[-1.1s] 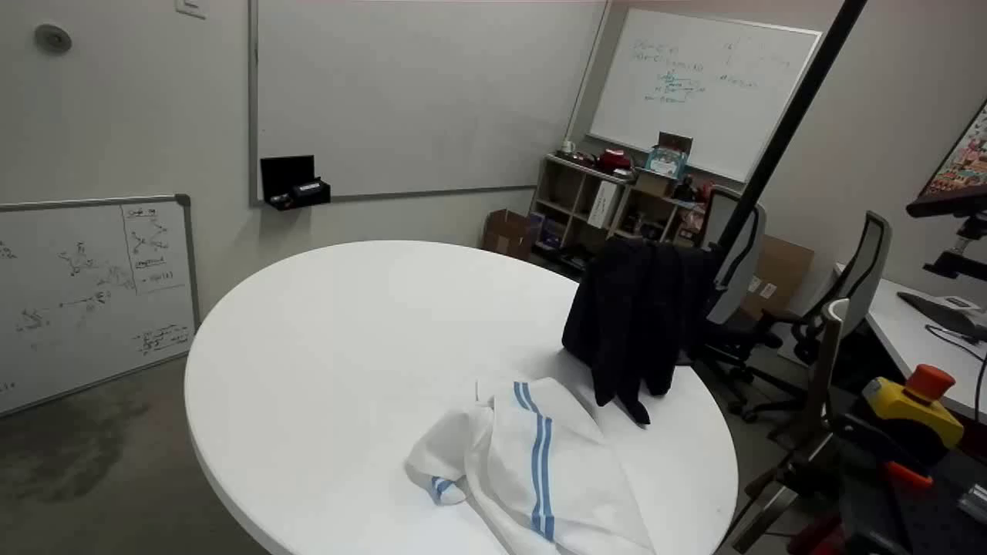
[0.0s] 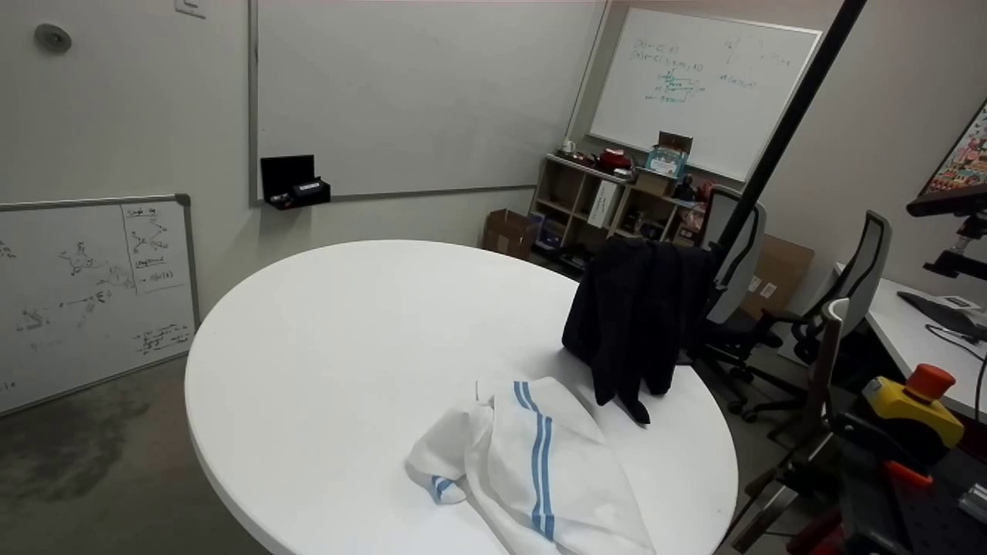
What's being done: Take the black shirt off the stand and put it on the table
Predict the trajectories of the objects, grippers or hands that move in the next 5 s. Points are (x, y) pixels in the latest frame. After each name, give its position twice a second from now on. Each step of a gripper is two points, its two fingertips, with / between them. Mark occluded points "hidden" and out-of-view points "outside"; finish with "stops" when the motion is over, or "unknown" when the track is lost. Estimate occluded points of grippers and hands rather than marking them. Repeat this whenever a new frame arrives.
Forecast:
gripper: outside outside (759, 34)/(711, 16) (713, 96)/(665, 91) (704, 152)/(655, 149) (687, 198)/(637, 191) (677, 224)/(628, 210) (665, 239)/(617, 219) (659, 256)/(613, 234) (641, 261)/(614, 248) (635, 258)/(616, 247)

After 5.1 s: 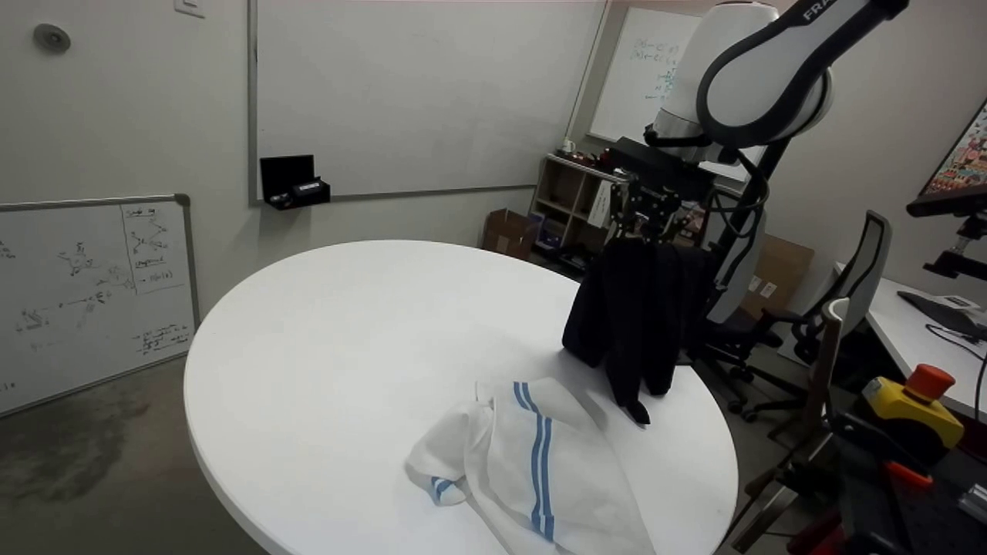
black shirt: (634, 315) (633, 313) (632, 310) (625, 292) (609, 253) (580, 211) (549, 206) (518, 201) (494, 224) (481, 290) (467, 356)
gripper: (635, 258)/(616, 247) (635, 257)/(616, 246) (631, 238)/(621, 232) (623, 211)/(619, 209) (624, 136)/(620, 133) (628, 8)/(625, 3) outside outside (543, 56)/(538, 51) (551, 128)/(523, 106) (578, 151)/(522, 111)

